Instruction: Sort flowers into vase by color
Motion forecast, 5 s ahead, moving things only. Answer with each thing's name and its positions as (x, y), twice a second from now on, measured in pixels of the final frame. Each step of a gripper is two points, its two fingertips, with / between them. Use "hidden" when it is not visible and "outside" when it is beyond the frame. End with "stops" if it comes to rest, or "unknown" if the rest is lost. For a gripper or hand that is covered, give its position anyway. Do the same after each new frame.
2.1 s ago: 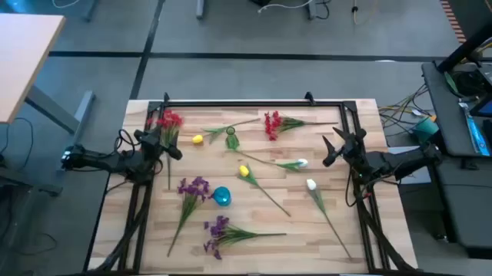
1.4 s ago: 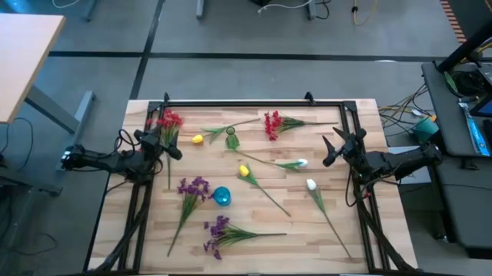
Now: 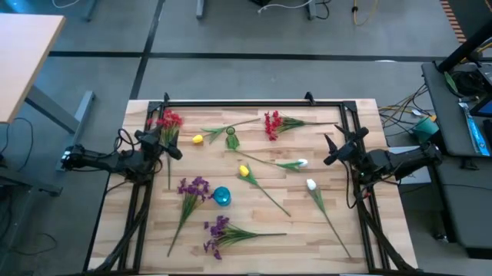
robot's left gripper: (166, 124)/(179, 130) (173, 127)/(178, 128) (188, 135)/(195, 139) (191, 152)/(201, 160) (199, 158)/(209, 167) (208, 163)/(217, 175) (201, 175)/(211, 185) (215, 170)/(217, 183) (211, 178)/(211, 182) (211, 174)/(212, 177) (210, 168)/(211, 172)
robot's right gripper: (324, 135)/(332, 126) (314, 159)/(315, 148) (311, 146)/(315, 138) (307, 153)/(313, 145) (306, 159)/(308, 151) (307, 153)/(310, 145) (298, 167)/(302, 158) (288, 184)/(293, 175) (263, 192)/(267, 182) (259, 190)/(266, 178) (254, 185)/(260, 176)

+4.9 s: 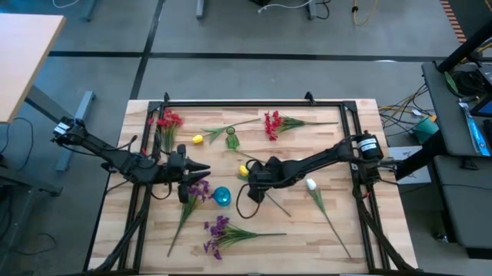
yellow tulip: (259, 186) (259, 186) (258, 171) (250, 132) (242, 119) (235, 108) (229, 110) (228, 111) stops
robot's right gripper: (254, 185)/(260, 174) (255, 184)/(257, 181) (250, 171)/(250, 171) (248, 130)/(248, 130) (242, 113)/(242, 112) (234, 103)/(234, 103) (228, 104)/(228, 104) (227, 106)/(227, 106) (226, 107)/(227, 106) (220, 120)/(225, 111) (222, 126)/(230, 112)

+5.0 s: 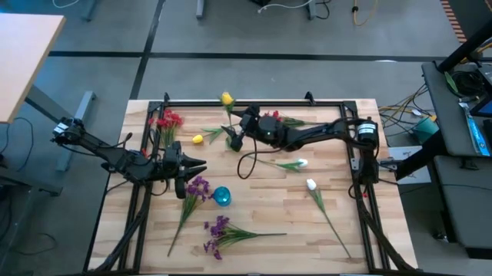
purple flower bunch: (189, 205) (189, 205) (189, 205) (189, 205) (189, 205) (189, 205) (189, 205) (189, 205) (190, 205) (198, 209) (210, 214)
robot's left gripper: (206, 163)/(207, 167) (206, 163)/(207, 167) (206, 163)/(207, 167) (207, 171)/(207, 173) (196, 193)/(197, 195) (188, 216)/(189, 218) (172, 218)/(177, 223) (175, 216)/(184, 224) (180, 219)/(181, 220) (183, 203)/(183, 203) (206, 187)/(206, 187)
robot's right gripper: (222, 126)/(230, 112) (227, 131)/(234, 116) (254, 150)/(261, 134) (280, 186)/(286, 170) (301, 214)/(307, 198) (304, 221)/(310, 205) (304, 223)/(308, 206) (303, 222)/(308, 205) (303, 222)/(307, 205) (302, 221)/(306, 204) (298, 221)/(302, 203)

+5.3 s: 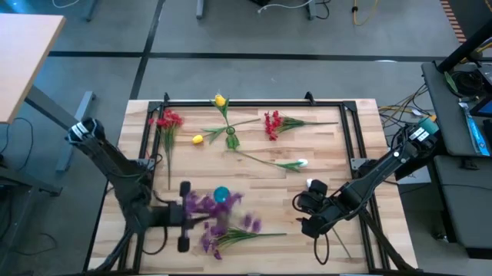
purple flower bunch: (218, 218) (200, 183) (213, 177) (218, 176) (223, 174) stops
white tulip: (324, 212) (324, 212) (324, 212) (324, 212) (324, 212) (324, 212) (324, 212) (324, 212) (324, 212) (325, 212) (315, 205)
robot's left gripper: (216, 215)/(216, 215) (213, 185)/(213, 185) (221, 185)/(221, 185) (221, 182)/(222, 186) (216, 187)/(218, 196) (198, 193)/(201, 205) (193, 195)/(195, 202) (202, 217)/(203, 221) (198, 217)/(200, 220) (184, 199)/(187, 202) (185, 186)/(187, 189)
robot's right gripper: (297, 219)/(301, 202) (296, 220)/(300, 202) (295, 220)/(299, 203) (295, 220)/(299, 203) (295, 221)/(299, 204) (297, 222)/(302, 206) (314, 205)/(325, 193) (316, 207)/(327, 196) (316, 207)/(327, 198) (319, 204)/(320, 203) (308, 198)/(308, 198)

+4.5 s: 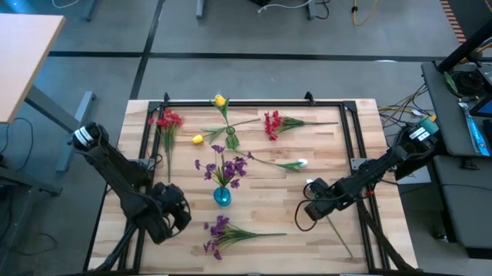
white tulip: (325, 212) (315, 205) (292, 168) (270, 131) (251, 108) (243, 105) (241, 105) (241, 108) (241, 110) (240, 121) (240, 123)
robot's left gripper: (184, 199)/(187, 202) (185, 186)/(187, 189) stops
robot's right gripper: (319, 204)/(320, 203) (308, 198)/(308, 198) (281, 151)/(281, 151) (262, 116)/(262, 116) (247, 105)/(247, 105) (240, 103)/(240, 103) (240, 102)/(240, 101) (240, 104)/(240, 104) (240, 106)/(240, 104) (240, 118)/(243, 107) (252, 119)/(258, 105)

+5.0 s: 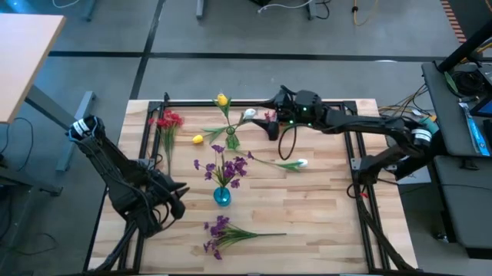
red flower bunch: (168, 136) (168, 136) (168, 136) (168, 136) (168, 136) (168, 136) (169, 136) (170, 134) (168, 106) (177, 98) (180, 140)
robot's left gripper: (187, 184)/(189, 187) (187, 170)/(191, 173) (177, 149)/(182, 151) (174, 145)/(178, 146) (162, 150)/(168, 151) (164, 149)/(174, 151) (165, 149)/(170, 150) (168, 148)/(168, 148) (167, 125)/(167, 125) (186, 113)/(186, 113) (189, 164)/(189, 164)
robot's right gripper: (252, 119)/(258, 105) (270, 126)/(277, 113) (271, 135)/(277, 122) (272, 146)/(277, 131) (272, 148)/(276, 133) (272, 148)/(276, 133) (272, 148)/(276, 133) (272, 151)/(276, 136) (272, 151)/(276, 136) (272, 153)/(275, 137) (272, 165)/(274, 148)

